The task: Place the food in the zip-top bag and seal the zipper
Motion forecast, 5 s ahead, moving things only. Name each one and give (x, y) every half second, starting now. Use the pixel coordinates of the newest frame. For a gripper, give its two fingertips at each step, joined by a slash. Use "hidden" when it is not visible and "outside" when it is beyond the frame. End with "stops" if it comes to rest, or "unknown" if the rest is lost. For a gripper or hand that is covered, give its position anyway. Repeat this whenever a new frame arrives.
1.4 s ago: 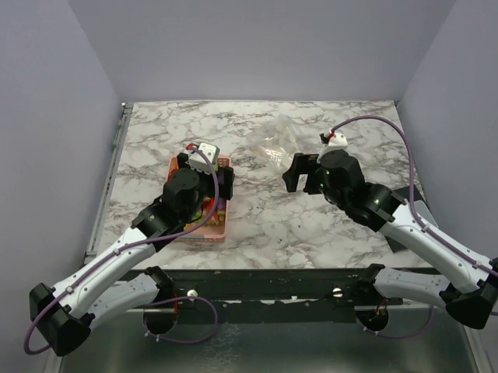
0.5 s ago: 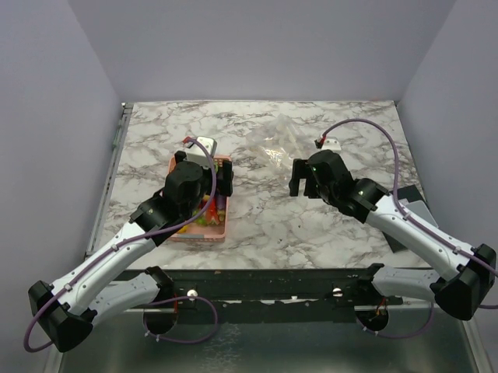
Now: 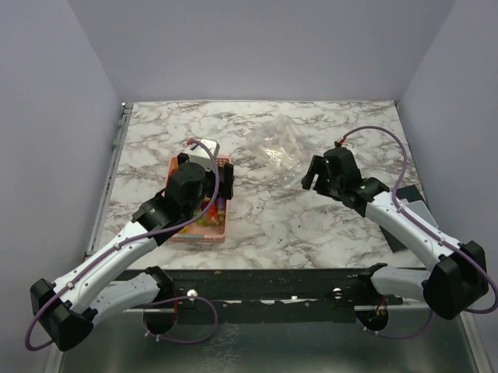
clear zip-top bag: (282, 150) (282, 150) (282, 150) (282, 150) (282, 150) (282, 150) (282, 152) (288, 152) (286, 156) (283, 159) (280, 162)
robot's left gripper: (204, 169)/(233, 176) (203, 171)/(232, 178) (203, 171)/(232, 179) (203, 171)/(232, 180) (204, 172)/(233, 181) (206, 173)/(234, 182) (207, 174)/(235, 183) (214, 174)/(241, 185) (227, 175)/(252, 188) (241, 165)/(266, 175) (251, 172)/(277, 179)
robot's right gripper: (303, 181)/(323, 187) (312, 187)/(324, 197) (308, 188)/(314, 196) (306, 186)/(309, 195) (307, 181)/(308, 190) (303, 177)/(304, 182) (305, 176)/(305, 176) (312, 169)/(312, 169) (309, 170)/(309, 170) (293, 163)/(293, 163) (287, 168)/(287, 168)

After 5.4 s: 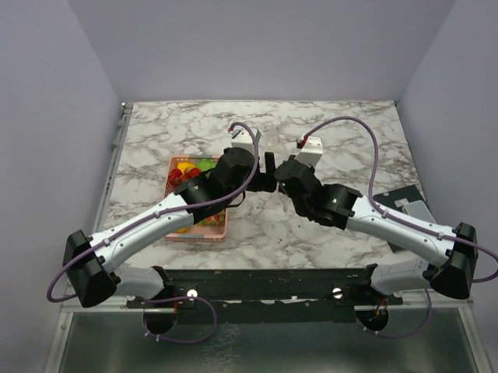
clear zip-top bag: (278, 166) (277, 167) (279, 170) (278, 173) (275, 177) (267, 176) (257, 156) (242, 140) (207, 136) (170, 127) (151, 130)
robot's left gripper: (252, 170)/(278, 174) (260, 171)/(274, 173) (266, 173)/(268, 173) (257, 170)/(257, 170) (247, 171)/(247, 171) (241, 167)/(241, 167) (232, 154)/(232, 154) (211, 133)/(211, 133) (185, 128)/(185, 128) (145, 131)/(145, 131) (135, 144)/(135, 144)
robot's right gripper: (285, 172)/(285, 172) (286, 177)/(286, 177) (292, 176)/(292, 176) (309, 181)/(309, 181) (313, 189)/(313, 189) (317, 188)/(317, 188) (305, 179)/(306, 179) (280, 162)/(295, 162) (275, 162)/(291, 162) (243, 177)/(261, 175) (222, 182)/(240, 180)

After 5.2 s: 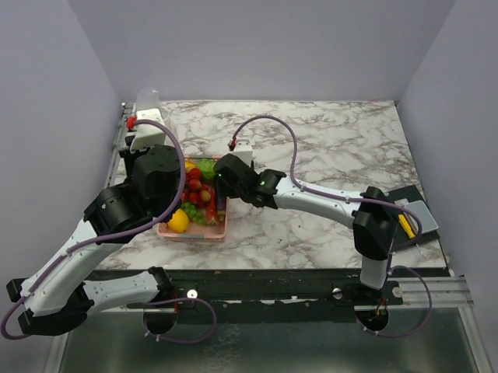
clear zip-top bag: (153, 132) (149, 137) (155, 141) (163, 145) (180, 154) (197, 164) (207, 170) (211, 173) (217, 174) (223, 174) (225, 174)
pink basket of toy produce: (197, 198) (196, 198) (206, 198) (228, 199) (259, 194) (285, 192) (294, 189) stops
bunch of red lychees: (189, 187) (189, 187) (200, 188) (220, 189) (250, 185) (275, 182) (284, 181) stops
robot's left gripper: (132, 145)/(132, 145) (133, 151)/(133, 151) (136, 154)/(136, 154) (148, 155)/(148, 155) (165, 158)/(165, 158) (183, 168)/(183, 168) (196, 179)/(196, 179) (206, 183)/(206, 183) (220, 183)/(220, 183) (231, 182)/(231, 182) (229, 179)/(229, 179)
robot's right gripper: (221, 187)/(237, 186) (222, 194)/(234, 193) (231, 193)/(231, 193) (259, 192)/(259, 192) (291, 187)/(291, 187) (316, 184)/(316, 184) (326, 181)/(326, 181) (319, 178)/(335, 176) (302, 174)/(317, 170) (280, 184)/(293, 176) (276, 180)/(290, 171)

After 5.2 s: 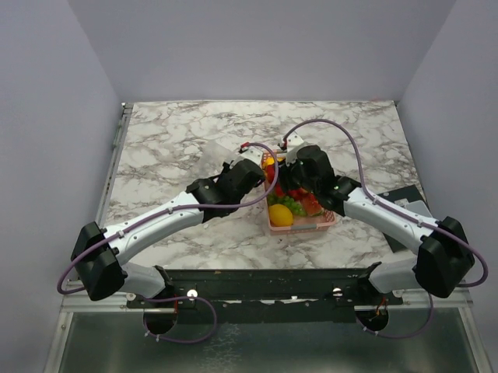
clear zip-top bag: (224, 173) (222, 173) (220, 173) (219, 172) (216, 170) (216, 170) (217, 172) (217, 174) (214, 173) (223, 175) (238, 182)
bunch of red lychees: (286, 181) (286, 182) (286, 181) (284, 174) (281, 168) (268, 177) (257, 184) (249, 185) (246, 190) (246, 188) (248, 185)
robot's left gripper: (227, 181)/(227, 181) (224, 181)/(224, 181) (223, 181)/(223, 181) (223, 181)/(223, 181) (221, 178)/(221, 178) (221, 174)/(221, 174) (224, 173)/(224, 173) (225, 171)/(225, 171) (228, 172)/(228, 172) (234, 175)/(234, 175) (241, 178)/(241, 178)
robot's right gripper: (276, 177)/(289, 169) (277, 176)/(286, 171) (284, 171)/(284, 171) (284, 166)/(285, 166) (286, 158)/(286, 158) (277, 163)/(277, 163) (258, 171)/(258, 171) (250, 171)/(250, 171) (246, 175)/(247, 175) (241, 168)/(241, 168) (247, 164)/(247, 164)

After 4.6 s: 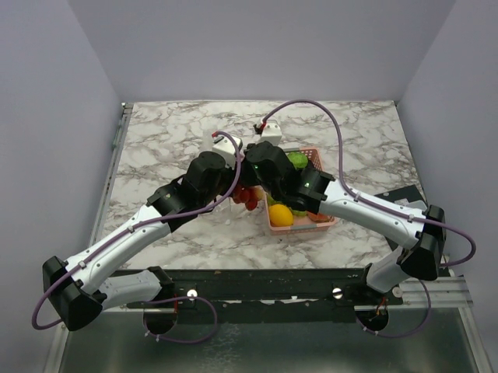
clear zip-top bag: (225, 176) (240, 183) (248, 187) (244, 189) (241, 189) (239, 189) (238, 189) (238, 190) (238, 192) (240, 196) (241, 198)
bunch of red lychees: (246, 188) (248, 185) (249, 190) (241, 193) (239, 193) (238, 193) (238, 194) (239, 194) (241, 194) (243, 198) (243, 198)
robot's left gripper: (235, 175)/(235, 175) (243, 179)/(243, 179) (246, 177)/(246, 177) (244, 174)/(244, 174) (240, 170)/(240, 170) (238, 169)/(238, 169) (236, 168)/(236, 168) (233, 167)/(233, 167) (216, 177)/(219, 177) (210, 184)/(217, 185) (213, 192)/(221, 193)
robot's right gripper: (240, 166)/(241, 166) (249, 165)/(250, 165) (255, 176)/(255, 176) (242, 176)/(257, 175) (244, 173)/(261, 171) (254, 187)/(272, 185) (246, 202)/(260, 200) (257, 201)/(257, 201) (256, 189)/(256, 189) stops

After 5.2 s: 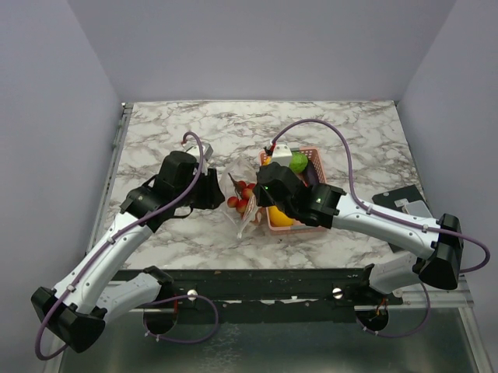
clear zip-top bag: (241, 197) (240, 196) (231, 184) (235, 187) (230, 179) (235, 180) stops
bunch of red lychees: (243, 198) (242, 197) (226, 193) (235, 189) (221, 190) (231, 186) stops
robot's left gripper: (214, 196)/(224, 197) (220, 200)/(221, 200) (218, 170)/(218, 170) (209, 184)/(209, 184) (211, 165)/(211, 165) (216, 174)/(216, 174) (217, 175)/(217, 175) (212, 177)/(212, 177) stops
robot's right gripper: (255, 189)/(255, 189) (254, 189)/(254, 189) (254, 180)/(254, 180) (262, 180)/(262, 180) (256, 173)/(256, 173) (254, 176)/(257, 175) (264, 165)/(280, 163) (286, 187)/(308, 184) (292, 199)/(311, 196) (283, 202)/(301, 200) (282, 203)/(292, 202)

